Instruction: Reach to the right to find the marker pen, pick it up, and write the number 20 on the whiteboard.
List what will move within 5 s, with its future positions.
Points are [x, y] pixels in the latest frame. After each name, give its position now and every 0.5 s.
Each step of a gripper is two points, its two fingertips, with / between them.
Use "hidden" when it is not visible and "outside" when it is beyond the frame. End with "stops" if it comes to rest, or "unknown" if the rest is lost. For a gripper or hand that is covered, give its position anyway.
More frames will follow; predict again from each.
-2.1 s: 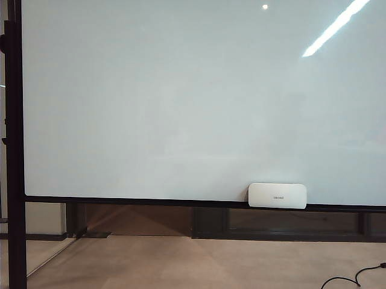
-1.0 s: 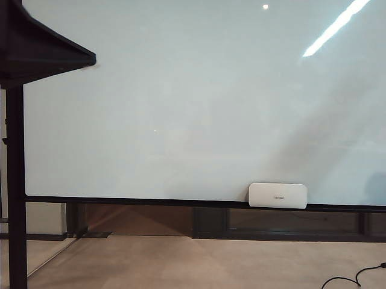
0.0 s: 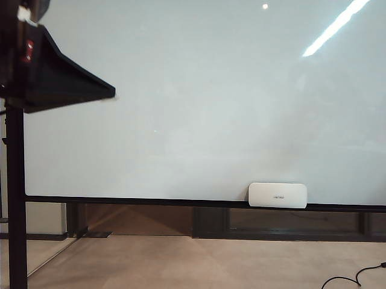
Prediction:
robot's left gripper: [111, 96]/[111, 96] [118, 117]/[118, 117] [117, 112]/[117, 112] [115, 113]/[115, 113] [114, 116]/[114, 116] [117, 124]/[117, 124] [121, 133]/[121, 133] [129, 129]/[129, 129] stops

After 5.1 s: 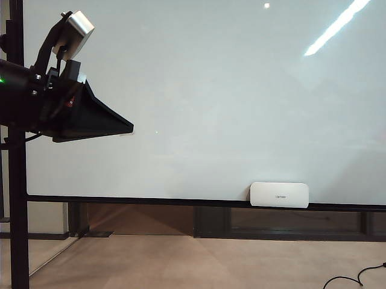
robot's left gripper: [129, 130]/[129, 130] [129, 130]/[129, 130] [132, 129]/[132, 129] [133, 87]/[133, 87] outside outside outside outside outside outside outside

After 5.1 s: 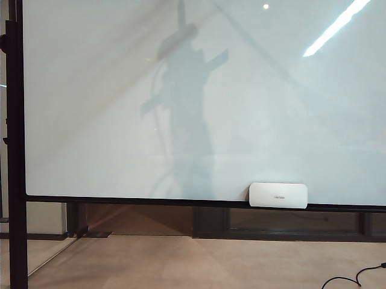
white marker pen with black end: hidden hidden hidden hidden hidden hidden [221, 9] [216, 15] [211, 19] [211, 27] [213, 40]
robot's right gripper: outside outside outside outside outside [226, 1]/outside [224, 21]/[229, 20] [218, 25]/[222, 24] [213, 29]/[218, 28] [212, 30]/[217, 30] [218, 49]/[222, 49]

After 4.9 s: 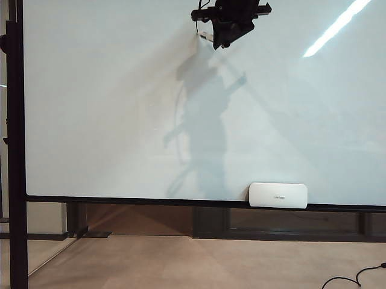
white marker pen with black end: [213, 39] [220, 41] [229, 40] hidden hidden hidden hidden [249, 2] [242, 16] [240, 35] [241, 33]
robot's right gripper: [217, 47]/[222, 47] [227, 50]/[232, 49] [237, 45]/[241, 44] outside outside outside outside [245, 3]/[250, 2] [245, 31]/[249, 30] [243, 47]/[248, 46] [245, 49]/[249, 49]

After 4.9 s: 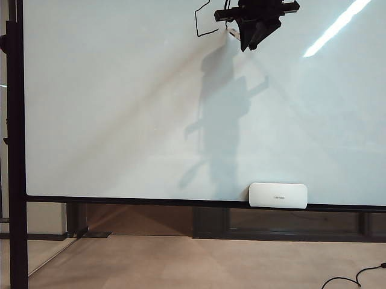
white marker pen with black end: [241, 38] [242, 8] hidden [249, 0] [251, 0] [264, 1] [271, 3] [269, 23] [266, 46] [265, 47] [257, 49]
robot's right gripper: [245, 49]/[250, 49] outside outside [243, 1]/[248, 1] [244, 1]/[248, 1] [261, 5]/[266, 4] [267, 6]/[272, 5] [270, 37]/[275, 36] [267, 60]/[272, 59] [266, 60]/[271, 59] [256, 62]/[261, 62]

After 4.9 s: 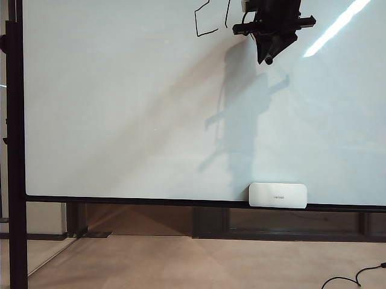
white marker pen with black end: [261, 49] [249, 49] [244, 47] [238, 42] [236, 24] hidden hidden hidden hidden hidden hidden
robot's right gripper: [260, 62]/[265, 61] [247, 64]/[251, 64] [241, 61]/[245, 61] [234, 61]/[239, 62] [239, 15]/[243, 16] outside outside outside stops

